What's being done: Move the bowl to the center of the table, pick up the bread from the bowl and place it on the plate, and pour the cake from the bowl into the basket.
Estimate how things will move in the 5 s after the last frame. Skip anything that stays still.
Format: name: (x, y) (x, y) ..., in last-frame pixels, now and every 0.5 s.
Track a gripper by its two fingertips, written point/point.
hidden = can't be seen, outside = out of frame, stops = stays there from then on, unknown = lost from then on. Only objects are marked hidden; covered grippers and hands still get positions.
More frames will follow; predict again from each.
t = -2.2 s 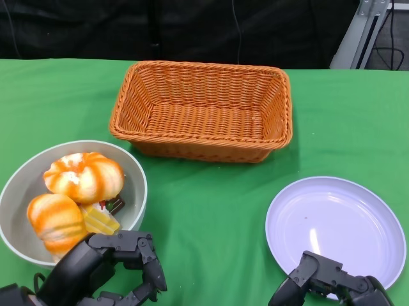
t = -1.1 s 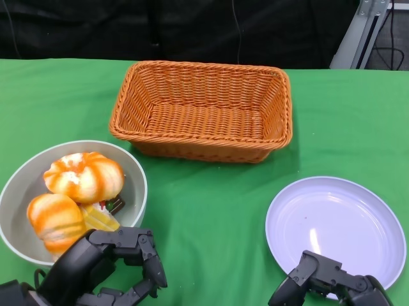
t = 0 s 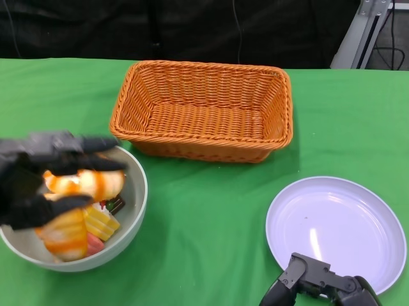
grey bowl: (72, 206) (72, 206) (72, 206) (80, 204) (88, 203) (93, 203) (101, 206) (118, 214) (139, 224) (158, 232) (170, 232)
ring-shaped bread: (84, 177) (84, 177) (84, 177) (89, 176) (95, 174) (98, 174) (105, 177) (120, 184) (140, 193) (158, 200) (172, 201)
croissant: (59, 226) (59, 226) (59, 226) (69, 225) (79, 224) (86, 224) (96, 228) (113, 237) (134, 249) (152, 258) (162, 259)
yellow cake slice: (97, 220) (97, 220) (97, 220) (105, 218) (112, 216) (117, 216) (125, 218) (141, 225) (159, 235) (176, 243) (185, 244)
salmon-pink cake slice: (83, 244) (83, 244) (83, 244) (93, 242) (102, 240) (109, 240) (117, 243) hidden hidden hidden hidden
purple cake slice: hidden hidden hidden hidden (79, 189) (80, 191) (86, 195) (100, 202) (118, 211) (135, 217) (147, 215)
chocolate cake slice: (110, 206) (110, 206) (110, 206) (115, 204) (121, 201) (124, 201) (131, 202) (145, 209) (164, 217) (181, 225) (193, 227)
left black gripper: (91, 200)/(119, 142) (52, 170)/(57, 115) (23, 161)/(3, 110) (29, 171)/(13, 128) (36, 181)/(24, 147) (49, 187)/(40, 156) (61, 194)/(55, 159) (76, 201)/(70, 167) (95, 207)/(89, 176) (113, 210)/(106, 182) (126, 202)/(120, 176)
right black gripper: (268, 305)/(259, 305) (266, 305)/(257, 305) (263, 305)/(254, 305) (262, 305)/(253, 302) (261, 304)/(252, 298) (260, 304)/(252, 297) (261, 304)/(252, 297) (260, 305)/(252, 297) (259, 305)/(250, 298) stops

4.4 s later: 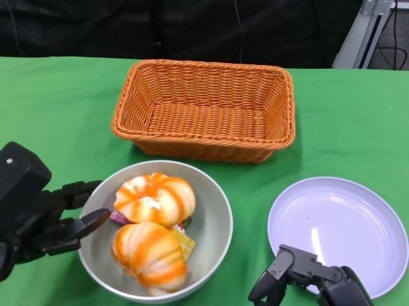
grey bowl: (155, 231) (168, 232) (178, 233) (172, 231) stops
ring-shaped bread: (155, 200) (169, 201) (181, 201) (177, 201) stops
croissant: (150, 258) (160, 259) (168, 259) (160, 256) stops
yellow cake slice: (174, 242) (183, 244) (191, 245) stops
purple cake slice: (132, 217) (145, 215) (155, 213) stops
chocolate cake slice: (179, 224) (190, 226) (200, 228) stops
left black gripper: (110, 212)/(104, 183) (123, 203)/(117, 177) (134, 196)/(127, 171) (128, 191)/(118, 156) (116, 190)/(107, 141) (87, 181)/(87, 156) (63, 175)/(70, 168) (65, 176)/(72, 170) (72, 181)/(80, 176) (76, 182)/(84, 177) (80, 182)/(88, 178)
right black gripper: (258, 305)/(249, 299) (256, 305)/(248, 299) (255, 305)/(246, 299) (256, 305)/(247, 298) (261, 305)/(252, 300) (276, 296)/(266, 288) (282, 280)/(268, 261) (252, 247)/(229, 189) (231, 239)/(213, 172) (213, 234)/(194, 174) (198, 229)/(179, 175)

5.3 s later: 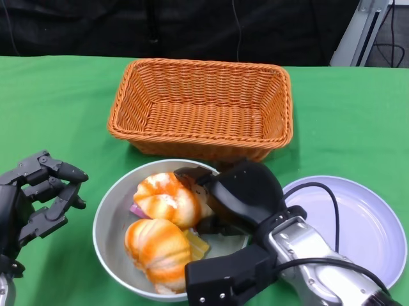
grey bowl: (171, 229) (162, 222) (162, 221) (162, 224) (161, 224) (160, 223) (159, 223) (158, 223) (157, 221) (155, 217) (159, 219)
ring-shaped bread: (173, 200) (164, 194) (163, 194) (161, 195) (158, 195) (152, 194) (145, 194) (141, 194) (139, 193) (139, 191) (143, 190)
croissant: (158, 254) (153, 242) (151, 243) (151, 248) (151, 250) (146, 250) (142, 251) (140, 252) (140, 249) (143, 244) (149, 247)
yellow cake slice: (188, 244) (179, 237) (178, 237) (178, 238) (178, 237) (174, 235) (169, 232) (166, 231) (165, 229) (166, 227) (170, 228)
salmon-pink cake slice: hidden hidden hidden (170, 260) (170, 260) (169, 260) (167, 260) (166, 259) (165, 257) (166, 252) (170, 254)
purple cake slice: (153, 210) (145, 204) (144, 203) (144, 207) (142, 207) (140, 207) (139, 209) (139, 211) hidden (135, 205) (137, 205)
left black gripper: (80, 182)/(88, 177) (82, 185)/(91, 180) (82, 186)/(90, 182) (83, 190)/(92, 185) (84, 190)/(92, 186) (83, 189)/(91, 184) (83, 189)/(91, 184) (83, 189)/(90, 185) (83, 190)/(90, 185) (81, 189)/(88, 184) (80, 188)/(88, 184)
right black gripper: (195, 227)/(174, 173) (185, 219)/(164, 167) (185, 218)/(164, 167) (184, 219)/(161, 169) (181, 218)/(159, 169) (174, 217)/(150, 166) (165, 220)/(139, 167) (160, 224)/(133, 174) (158, 220)/(131, 175) (158, 212)/(134, 173) (162, 210)/(141, 176)

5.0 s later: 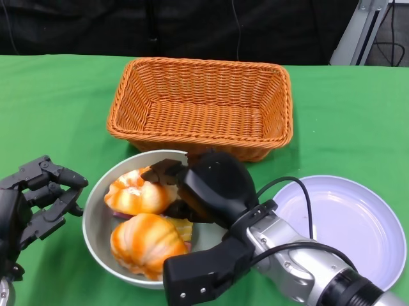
ring-shaped bread: (143, 190) (145, 184) (172, 188) (227, 192) (293, 203) (334, 226) (331, 242) (331, 248) (332, 253) stops
right black gripper: (162, 210)/(141, 176) (166, 208)/(148, 170) (197, 216)/(178, 173) (254, 226)/(235, 177) (319, 240)/(301, 187) (355, 258)/(337, 211) (351, 269)/(329, 221) (349, 272)/(328, 211) (348, 274)/(327, 201) (303, 264)/(283, 195) (246, 251)/(227, 188)

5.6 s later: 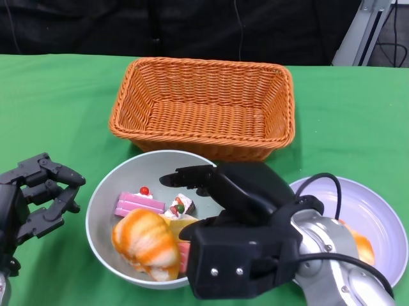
yellow cake slice: (175, 228) hidden hidden hidden (180, 242) stops
salmon-pink cake slice: (173, 256) hidden (173, 256) (173, 256) (168, 263) stops
left black gripper: (77, 185)/(85, 182) (77, 185)/(85, 182) (78, 180)/(85, 175) (77, 177)/(84, 172) (75, 177)/(83, 172) stops
right black gripper: (179, 235)/(160, 181) (163, 235)/(139, 180) (157, 235)/(136, 184) (157, 236)/(148, 192) (154, 231)/(149, 190) (148, 223)/(146, 182) (144, 219)/(146, 177) (135, 216)/(142, 172) (135, 226)/(139, 178) (146, 242)/(139, 191) (147, 250)/(137, 198)

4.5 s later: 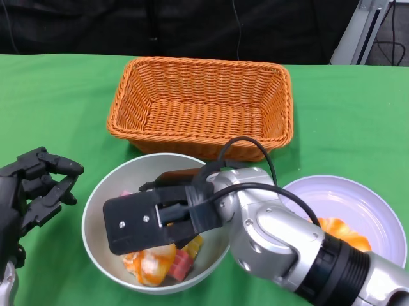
croissant: (146, 245) (143, 243) (142, 243) (142, 243) (132, 226) (155, 216) (177, 205) (213, 196) (257, 186) (302, 181) (347, 196)
left black gripper: (75, 175)/(83, 170) (75, 175)/(83, 169) (75, 175)/(83, 169) (75, 175)/(83, 169) (77, 175)/(84, 170) (76, 175)/(84, 169) (76, 175)/(84, 169) (74, 175)/(82, 169) (72, 175)/(80, 169) (69, 175)/(78, 169) (67, 175)/(75, 169)
right black gripper: (146, 242)/(139, 191) (147, 250)/(137, 198) (144, 251)/(128, 200) (143, 252)/(127, 200) (134, 235)/(117, 179) (158, 229)/(140, 171) (182, 222)/(163, 163) (218, 215)/(201, 155) (262, 207)/(249, 148) (305, 205)/(297, 145) (346, 220)/(339, 164)

